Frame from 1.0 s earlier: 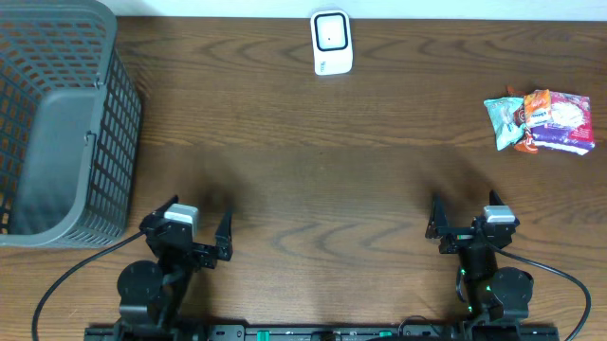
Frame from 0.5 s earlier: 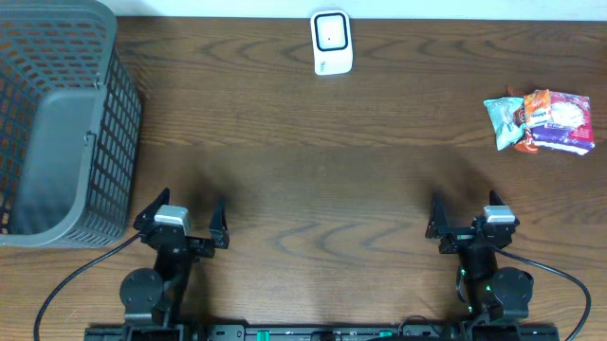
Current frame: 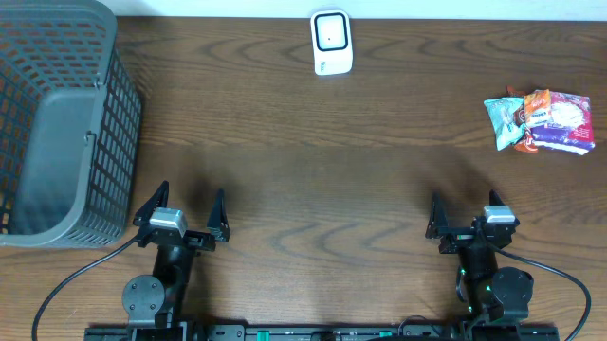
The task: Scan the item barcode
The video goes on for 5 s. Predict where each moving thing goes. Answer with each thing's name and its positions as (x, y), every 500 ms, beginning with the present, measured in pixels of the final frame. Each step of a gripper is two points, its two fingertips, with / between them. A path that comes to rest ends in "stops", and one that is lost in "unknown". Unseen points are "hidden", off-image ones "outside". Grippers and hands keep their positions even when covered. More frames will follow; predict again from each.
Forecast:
robot's left gripper: (168, 182)/(219, 190) (173, 191)/(222, 196) (170, 191)/(219, 196) (158, 194)/(208, 193) stops

